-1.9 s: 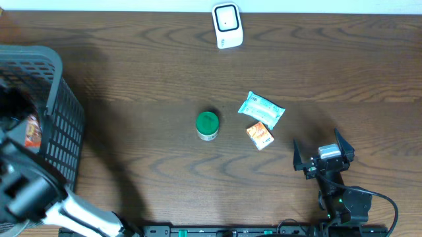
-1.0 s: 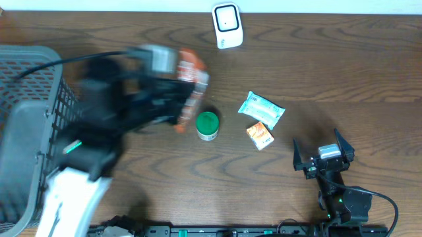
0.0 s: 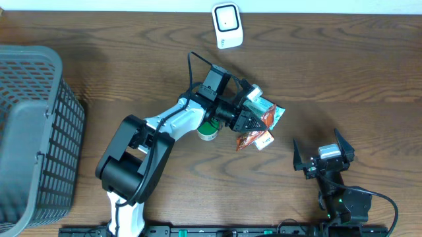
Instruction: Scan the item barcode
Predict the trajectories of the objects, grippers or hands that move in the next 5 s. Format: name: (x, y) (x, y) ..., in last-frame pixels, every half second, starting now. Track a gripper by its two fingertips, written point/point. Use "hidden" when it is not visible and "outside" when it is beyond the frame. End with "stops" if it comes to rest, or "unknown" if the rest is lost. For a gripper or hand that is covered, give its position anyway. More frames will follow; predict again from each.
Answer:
red candy bar: (258, 129) (270, 130) (281, 131) (292, 132) stops
robot's left gripper: (266, 124)/(267, 125) (238, 89)/(254, 96) (153, 30)/(196, 45) outside/(42, 37) outside/(38, 44) outside/(22, 58) outside/(9, 69) outside/(0, 75) outside outside outside
robot's right gripper: (295, 139)/(332, 130) (295, 139)/(332, 130) (295, 139)/(332, 130) (295, 138)/(332, 128) (288, 135)/(321, 124) (273, 110)/(296, 114) (260, 122)/(282, 147) (253, 121)/(272, 144) (247, 127)/(265, 143) (245, 130)/(264, 137) (245, 137)/(265, 144)

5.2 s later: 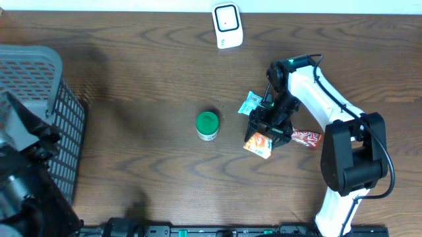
small orange box: (258, 144) (249, 139) (249, 139) (249, 139) (243, 143) (240, 143) stops
robot's left gripper: outside/(9, 96) outside/(20, 97) outside/(21, 97) outside/(22, 98) stops
robot's right gripper: (247, 141)/(267, 149) (238, 139)/(265, 150) (242, 128)/(266, 135) (260, 127)/(267, 128) (253, 151)/(253, 151) (236, 164)/(238, 165) (232, 142)/(256, 147) (223, 130)/(249, 114) (223, 147)/(244, 129) (223, 149)/(244, 132) (228, 142)/(243, 134)

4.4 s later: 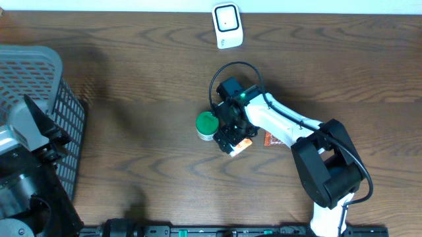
small orange box: (238, 144) (239, 141) (240, 139) (243, 140) (246, 142) (244, 143) (243, 143) (243, 148) (241, 156) (239, 159) (238, 161)
robot's left gripper: outside/(24, 97) outside/(24, 97) outside/(24, 97) outside/(30, 95) outside/(36, 89) stops
robot's right gripper: (223, 149)/(244, 132) (228, 143)/(243, 134) (231, 127)/(259, 126) (235, 134)/(264, 139) (234, 135)/(263, 142) (226, 140)/(256, 144) (226, 139)/(255, 144) (235, 142)/(253, 145) (232, 158)/(249, 164) (228, 153)/(242, 163) (228, 155)/(241, 166)

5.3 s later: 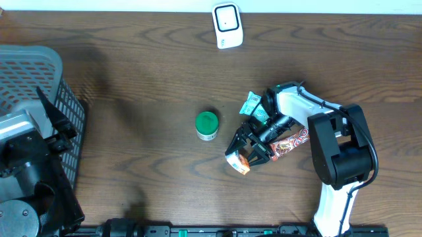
small orange box: (238, 162) (237, 123) (244, 75) hidden hidden hidden (257, 25) (322, 66) (389, 132) (410, 158) (416, 165)
robot's left gripper: outside/(37, 89) outside/(48, 87) outside/(49, 87) outside/(53, 87) (9, 94)/(67, 85) (9, 94)/(67, 86) (9, 94)/(67, 86) (12, 110)/(74, 105) (11, 118)/(74, 114) stops
robot's right gripper: (227, 155)/(240, 167) (227, 119)/(238, 125) (238, 47)/(254, 48) outside (226, 4)/(238, 4) (222, 11)/(234, 11) (242, 22)/(253, 22) (374, 72)/(389, 76) (408, 139)/(420, 149) (418, 117)/outside (337, 82)/(363, 104)

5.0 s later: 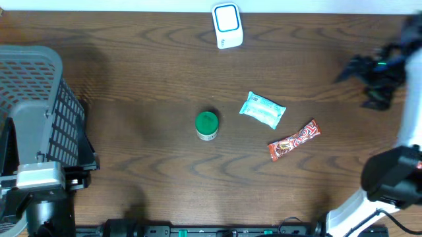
red candy bar: (294, 141) (294, 141) (294, 141) (294, 141) (294, 141) (288, 141) (257, 141) (236, 144) stops
robot's left gripper: (12, 118)/(75, 114) (12, 118)/(75, 114) (13, 119)/(75, 115) (12, 119)/(75, 115) (12, 120)/(75, 116) (10, 126)/(74, 121) (11, 126)/(75, 121) (21, 121)/(81, 118) (22, 120)/(82, 117) stops
robot's right gripper: (330, 84)/(357, 104) (256, 132)/(289, 136) (252, 144)/(283, 149) (265, 145)/(289, 152) (277, 146)/(287, 149) (279, 148)/(279, 148) (245, 142)/(245, 142) (214, 144)/(214, 144) (223, 142)/(251, 142) (245, 134)/(271, 141) (244, 127)/(257, 137)

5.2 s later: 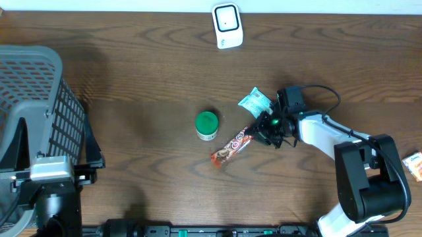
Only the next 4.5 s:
red candy bar: (234, 145) (258, 161) hidden hidden (263, 154) (261, 160) (259, 166) (259, 171) (260, 173) (262, 176)
robot's right gripper: (248, 136)/(250, 138) (261, 146)/(262, 146) (319, 125)/(320, 126) (304, 114)/(305, 114) (246, 142)/(256, 138) (225, 148)/(225, 148) (251, 128)/(251, 128) (252, 148)/(252, 148) (246, 150)/(246, 150) (233, 156)/(233, 156)

